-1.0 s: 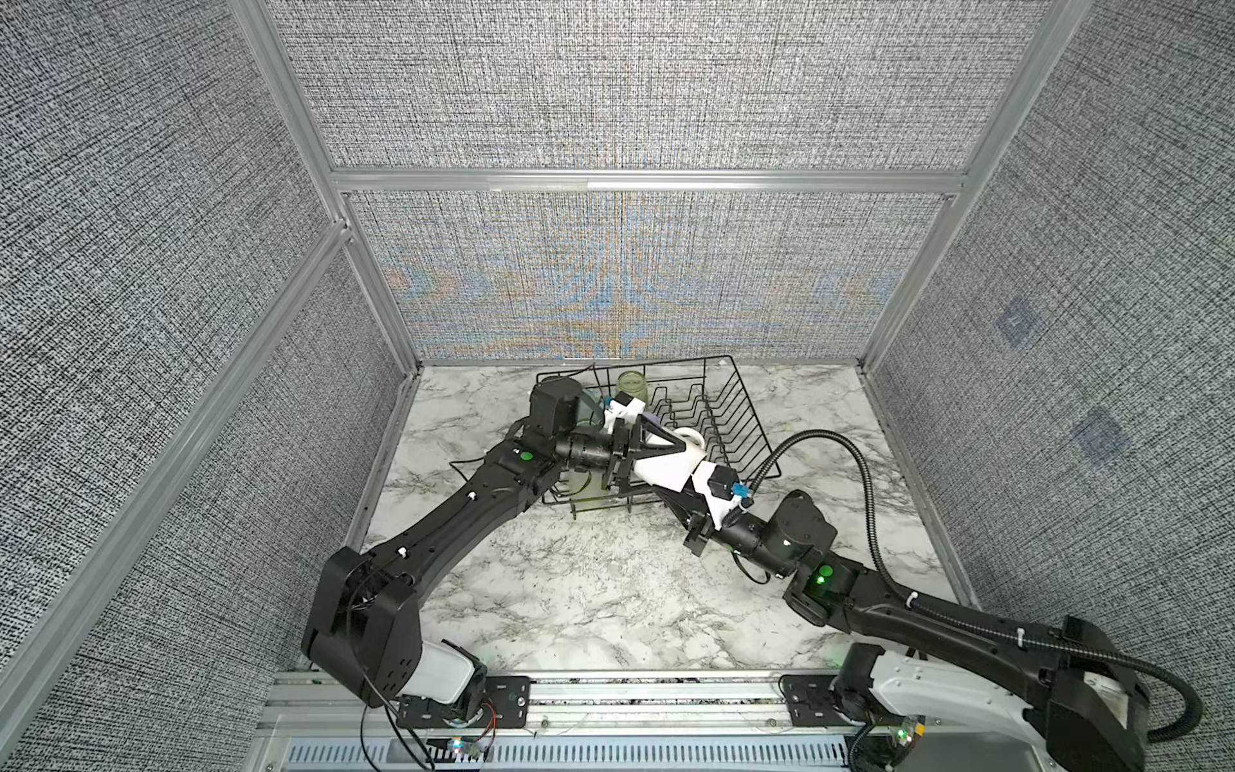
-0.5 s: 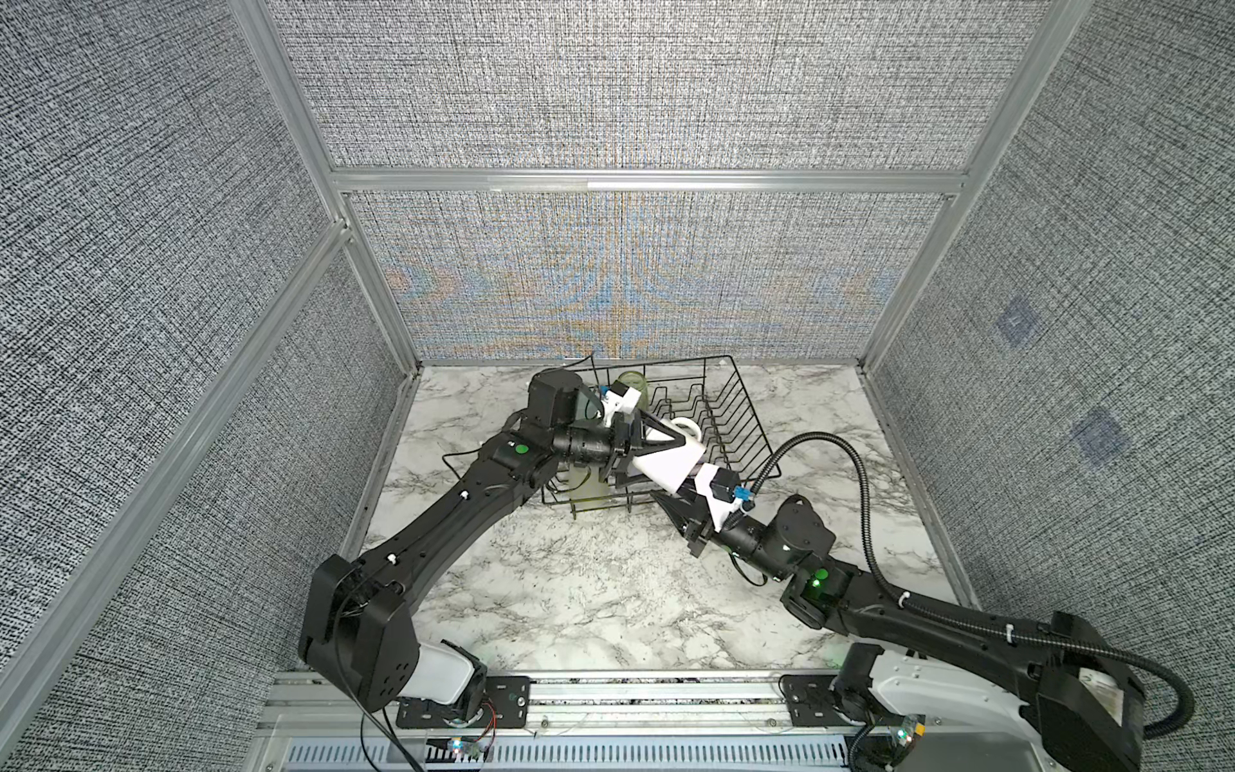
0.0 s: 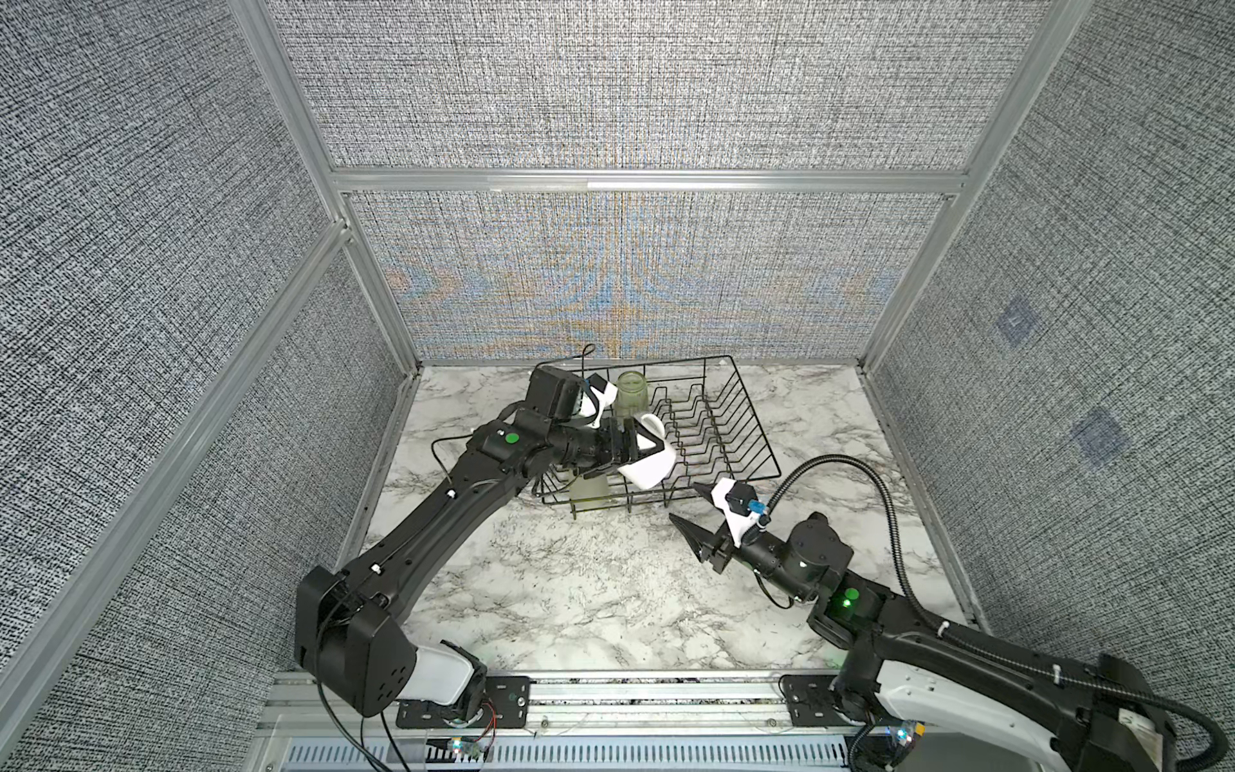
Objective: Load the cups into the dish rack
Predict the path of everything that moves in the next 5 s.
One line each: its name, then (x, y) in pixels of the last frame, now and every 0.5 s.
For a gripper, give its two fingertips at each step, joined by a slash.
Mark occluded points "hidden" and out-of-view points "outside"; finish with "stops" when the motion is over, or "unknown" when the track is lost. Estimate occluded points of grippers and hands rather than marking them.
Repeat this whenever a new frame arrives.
robot's left gripper: (628, 459)/(661, 446) (624, 462)/(662, 460) (629, 455)/(668, 457) (620, 456)/(659, 461) (628, 455)/(667, 461) (629, 461)/(667, 470) (627, 469)/(665, 479) (626, 469)/(665, 480) (626, 471)/(669, 481) (627, 465)/(670, 475) (612, 451)/(660, 461)
robot's right gripper: (670, 514)/(693, 487) (696, 513)/(723, 491) (700, 506)/(728, 488) (702, 510)/(731, 492) (701, 511)/(729, 494) (698, 509)/(726, 492) (698, 509)/(726, 493) (698, 511)/(726, 495) (697, 512)/(725, 496) (697, 511)/(726, 495) (706, 498)/(737, 482)

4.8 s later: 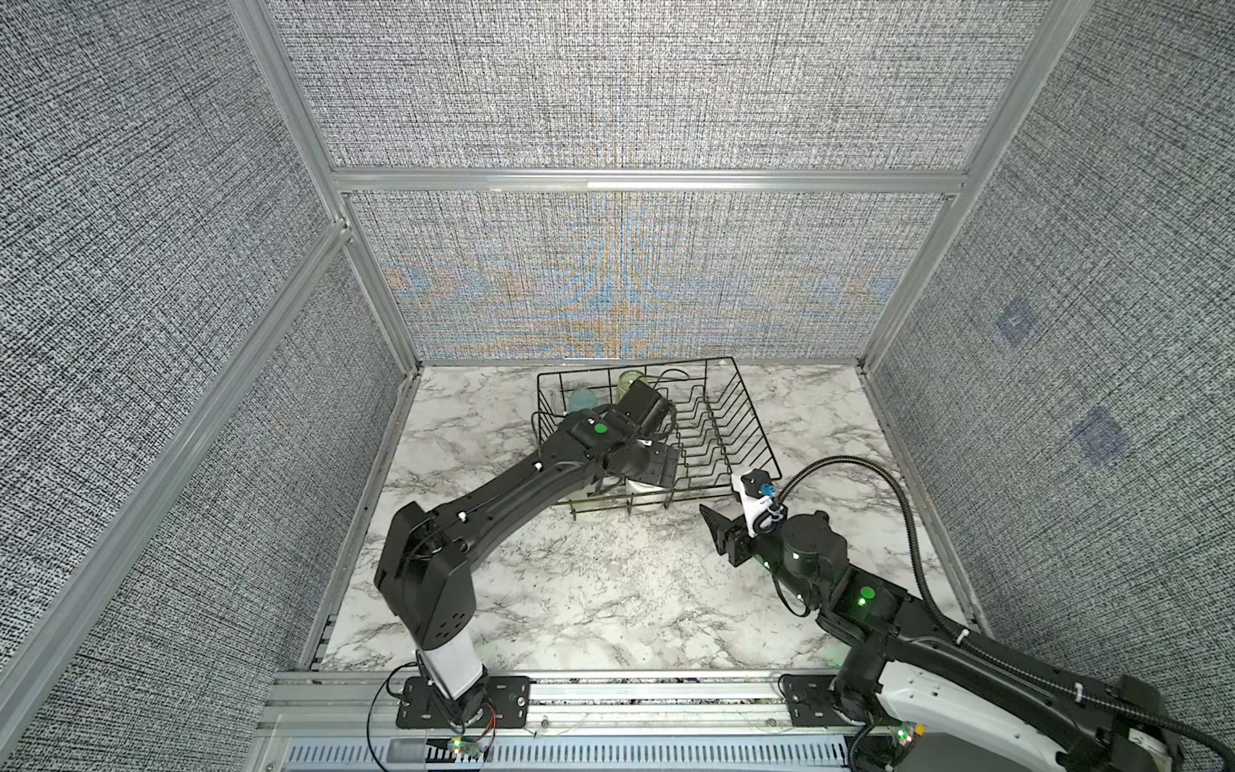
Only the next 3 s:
robot's left gripper: (625, 459)/(671, 469) (566, 451)/(618, 460) (466, 481)/(521, 479) (447, 484)/(499, 483) (448, 478)/(498, 474) (442, 469)/(491, 462) (443, 470)/(492, 462)
robot's right gripper: (701, 506)/(730, 490) (721, 484)/(769, 466) (768, 481)/(820, 478) (771, 502)/(822, 496) (769, 484)/(815, 477) (772, 464)/(818, 462) (771, 468)/(816, 466)

